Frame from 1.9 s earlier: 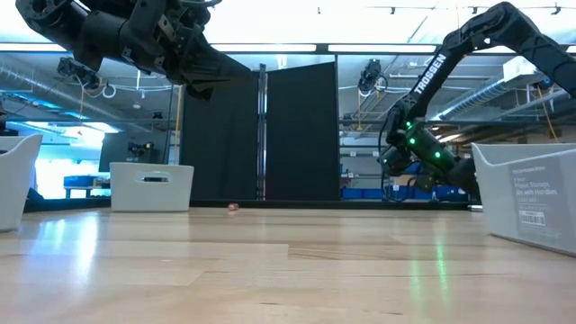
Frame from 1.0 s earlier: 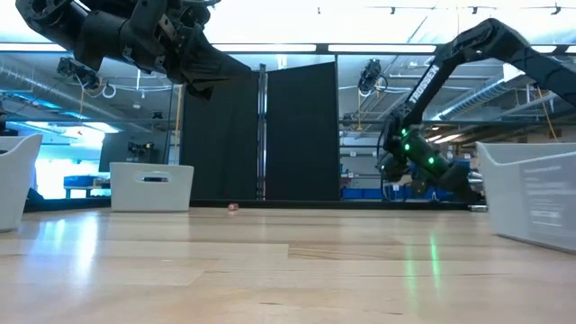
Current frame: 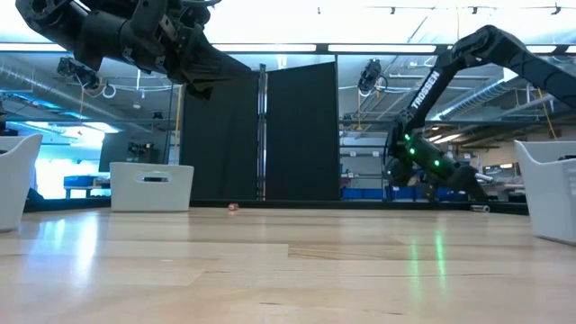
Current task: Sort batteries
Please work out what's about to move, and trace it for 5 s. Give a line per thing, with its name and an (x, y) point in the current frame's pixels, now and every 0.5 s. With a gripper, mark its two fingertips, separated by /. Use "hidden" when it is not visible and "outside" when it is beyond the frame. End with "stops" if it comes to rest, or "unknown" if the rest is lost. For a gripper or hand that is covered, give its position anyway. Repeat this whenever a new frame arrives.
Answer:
robot's right gripper: (487, 201)/(487, 201) (487, 202)/(487, 202) (482, 203)/(482, 203) (483, 205)/(483, 205) (467, 199)/(467, 199) (479, 197)/(479, 197) (483, 200)/(483, 200) (469, 210)/(468, 210) (456, 189)/(457, 189) (453, 193)/(458, 189) (458, 185)/(459, 184)

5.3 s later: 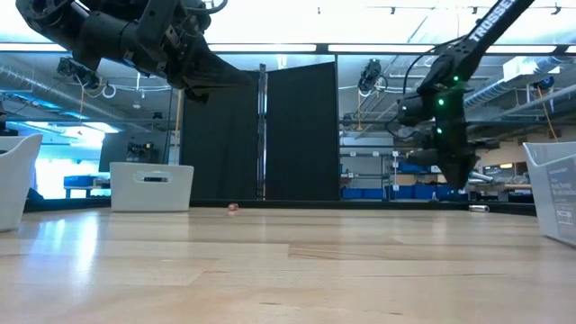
robot's right gripper: (454, 192)/(459, 190) (449, 189)/(451, 189) (483, 175)/(483, 175) outside outside (551, 126)/(551, 126) (537, 175)/(537, 175) (545, 193)/(545, 193) (569, 207)/(568, 207) (564, 211)/(563, 211) (508, 198)/(508, 198)

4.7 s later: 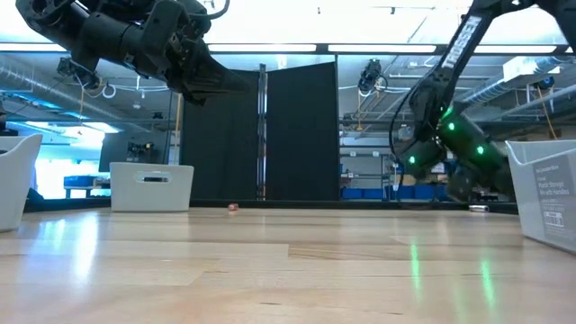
black and copper battery: hidden hidden (516, 218) (481, 201) (381, 119) (323, 55) (318, 43) (318, 41) (320, 37) hidden hidden
robot's left gripper: (248, 88)/(248, 88) (246, 92)/(246, 92) (246, 92)/(246, 91) (249, 84)/(249, 84) (256, 49)/(256, 48) (290, 41)/(290, 26) (313, 32)/(311, 11) (327, 35)/(327, 15) (327, 27)/(328, 21) (322, 0)/outside (225, 18)/(220, 12)
robot's right gripper: (543, 216)/(543, 216) (514, 186)/(514, 186) (528, 227)/(535, 225) (521, 222)/(522, 221) (355, 109)/(355, 112) (314, 57)/(314, 61) (315, 43)/(314, 47) (315, 42)/(315, 46) (315, 41)/(315, 45) (317, 50)/(317, 66) (328, 91)/(330, 99)

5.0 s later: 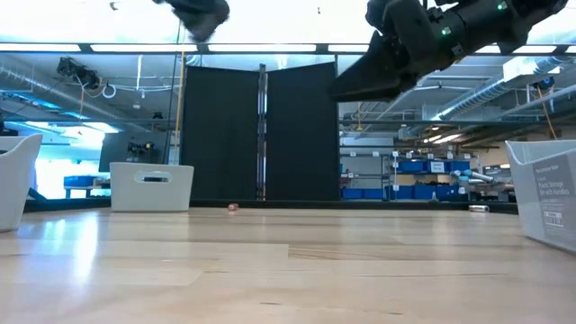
red-tipped battery: (233, 207) (233, 207) (233, 207) (233, 207) (233, 207) (233, 207) (233, 207) (234, 207) (252, 200) (304, 165) (323, 110)
robot's left gripper: (225, 18)/(220, 12) outside outside outside (140, 86)/(140, 84) (229, 148)/(231, 147) (232, 191)/(241, 191) (225, 207)/(236, 209) (235, 204)/(237, 205) (308, 163)/(310, 162) (332, 61)/(332, 57)
robot's right gripper: (328, 91)/(330, 99) (333, 103)/(333, 109) (331, 104)/(332, 109) (331, 104)/(332, 109) (330, 101)/(331, 106) (330, 100)/(330, 105) (330, 100)/(331, 105) (330, 100)/(331, 105) (341, 99)/(342, 103) (360, 96)/(360, 105) (357, 41)/(356, 60)

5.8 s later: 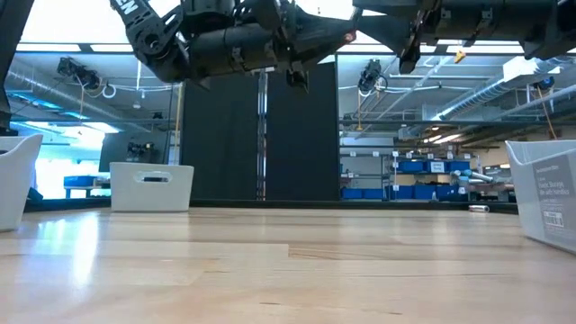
red-tipped battery: (354, 23) (357, 24) (356, 22) (381, 26) hidden hidden hidden hidden hidden hidden hidden
robot's left gripper: (351, 30)/(351, 25) (356, 31)/(356, 26) (356, 34)/(355, 23) (336, 48)/(335, 39) (276, 53)/(273, 45) (272, 53)/(270, 45) stops
robot's right gripper: (353, 3)/(350, 22) (352, 5)/(351, 19) (353, 5)/(352, 12) outside (493, 9)/(487, 27) outside (554, 200)/(545, 204) outside outside outside (468, 142)/(466, 143)

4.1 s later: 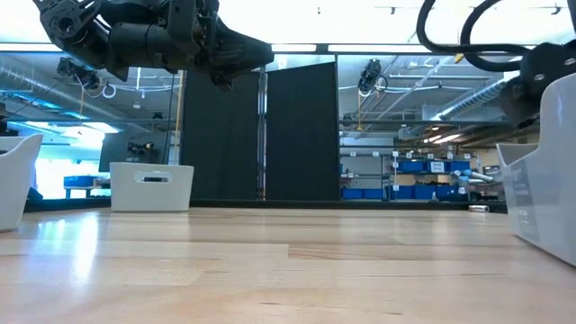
white plastic storage bin: (552, 184) (552, 184) (552, 184) (568, 169) hidden hidden hidden hidden hidden hidden hidden
robot's left gripper: (273, 56)/(271, 49) (273, 56)/(271, 49) (273, 56)/(271, 49) (272, 58)/(271, 51) (273, 58)/(271, 50) (272, 60)/(271, 52) (272, 64)/(270, 56) (272, 66)/(271, 59) (272, 68)/(272, 61) (272, 68)/(271, 62) (271, 74)/(271, 69)
robot's right gripper: outside outside (453, 145)/(452, 146) (547, 167)/(546, 167) outside (438, 156)/(439, 156) (468, 184)/(468, 184) (456, 189)/(456, 189) (429, 165)/(429, 165) (463, 190)/(463, 190) (449, 178)/(449, 178)

